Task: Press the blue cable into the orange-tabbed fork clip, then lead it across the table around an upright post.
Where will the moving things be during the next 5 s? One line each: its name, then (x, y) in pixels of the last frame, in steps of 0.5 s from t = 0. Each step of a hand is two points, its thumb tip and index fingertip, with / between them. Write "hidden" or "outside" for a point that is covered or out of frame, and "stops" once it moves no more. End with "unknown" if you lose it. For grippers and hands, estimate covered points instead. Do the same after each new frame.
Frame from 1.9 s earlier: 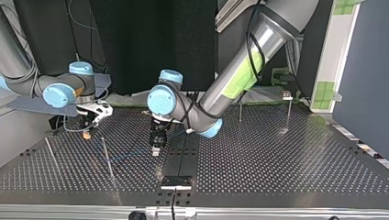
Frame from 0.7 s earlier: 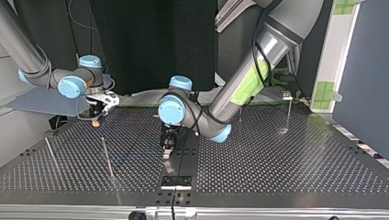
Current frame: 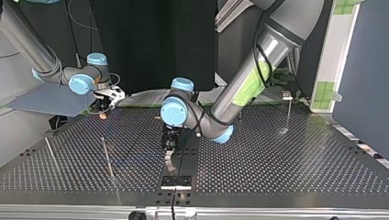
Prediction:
blue cable: (141, 153) (138, 152) (137, 151) (136, 150) (135, 149) (134, 148) (133, 147) (132, 145) stops
robot's left gripper: (168, 154) (160, 152) (156, 153) (157, 154) (158, 154) (158, 154) (158, 154) (157, 154) (157, 154) (157, 153) (157, 150)
robot's right gripper: (106, 113) (113, 107) (114, 106) (120, 97) (120, 93) (117, 92) (115, 90) (115, 81) (113, 81) (111, 81) (111, 89)

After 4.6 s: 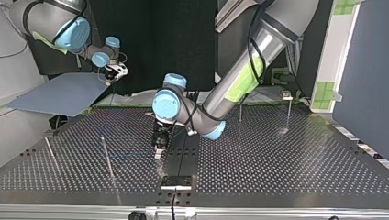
robot's left gripper: (157, 153) (157, 149) (149, 144) (154, 144) (156, 148) (152, 147) (147, 142) stops

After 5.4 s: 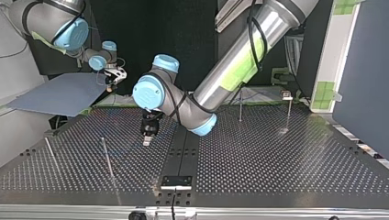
blue cable: (131, 145) (131, 145) (131, 145) (131, 145) (131, 145) (131, 145) (131, 145) (131, 145) (131, 144) (131, 140) (134, 125)
human hand: outside outside outside outside outside outside outside outside outside (96, 131)/(100, 148) (95, 120)/(100, 125)

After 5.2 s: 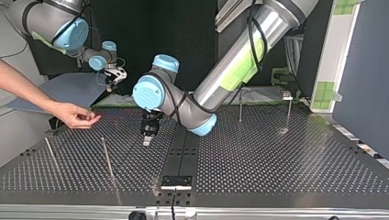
blue cable: (135, 119) (168, 105) (180, 93) (186, 87) stops
human hand: (95, 115)/(100, 117) (128, 111)/(139, 124) (90, 109)/(102, 117) outside outside outside outside outside outside outside outside

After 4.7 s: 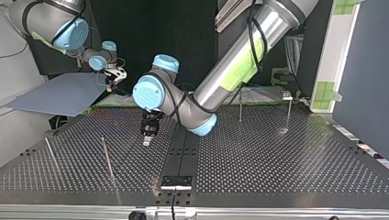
blue cable: (186, 90) (186, 89) (187, 87) (188, 84) (188, 83) (188, 83) (188, 83) (188, 83) (189, 84) (188, 82) (186, 83)
robot's left gripper: (147, 140) (147, 140) (150, 133) (153, 127) (153, 127) (153, 127) (153, 127) (153, 127) (151, 127) (141, 137) (141, 137)
robot's right gripper: (112, 88) (112, 88) (116, 82) (120, 75) (120, 75) (120, 75) (120, 75) (120, 75) (122, 75) (125, 72) (116, 85)

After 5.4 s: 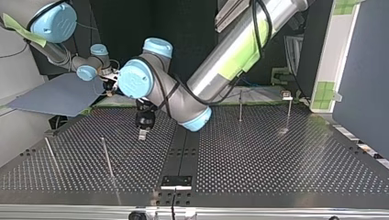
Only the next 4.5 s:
robot's left gripper: (143, 133) (133, 126) (131, 123) (122, 131) (110, 124) (120, 114) (133, 115) (142, 120) (148, 120) (150, 121)
robot's right gripper: (112, 92) (112, 92) (112, 92) (115, 88) (119, 88) (122, 88) stops

